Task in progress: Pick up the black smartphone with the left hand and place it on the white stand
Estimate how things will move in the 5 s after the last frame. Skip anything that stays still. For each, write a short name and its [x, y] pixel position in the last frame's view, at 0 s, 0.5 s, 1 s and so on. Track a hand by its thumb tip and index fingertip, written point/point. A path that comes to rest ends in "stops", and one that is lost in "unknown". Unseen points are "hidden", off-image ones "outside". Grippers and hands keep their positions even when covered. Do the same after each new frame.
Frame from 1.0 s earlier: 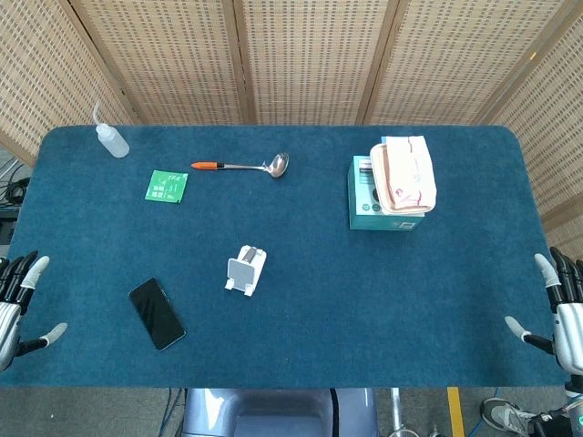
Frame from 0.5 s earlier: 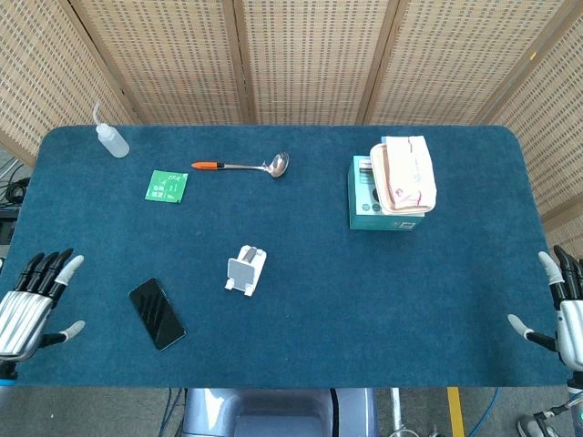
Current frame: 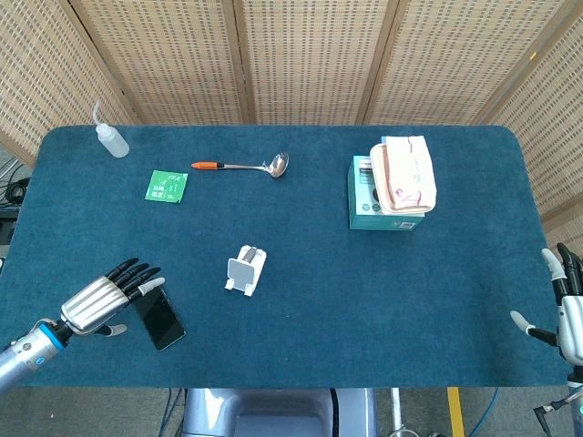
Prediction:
black smartphone: [157, 314] [157, 314] [157, 314] [157, 314] [155, 314] [156, 301] [169, 269] [206, 257] [220, 260] [236, 267] [239, 267]
left robot hand: [126, 328]/[164, 280] [136, 330]/[182, 298] [138, 330]/[183, 299] [140, 329]/[182, 301] [140, 327]/[177, 302] [139, 315]/[171, 292] [150, 281]/[185, 260] [193, 256]/[241, 280] [206, 254]/[245, 280] [222, 259]/[258, 284] [224, 259]/[259, 285]
right robot hand: [512, 312]/[544, 249] [514, 310]/[546, 248] [515, 310]/[548, 248] [514, 310]/[547, 248] [513, 310]/[545, 248] [514, 310]/[547, 248] [516, 310]/[551, 248] [522, 309]/[558, 246] [530, 305]/[569, 244] [532, 305]/[572, 244] [535, 305]/[576, 245]

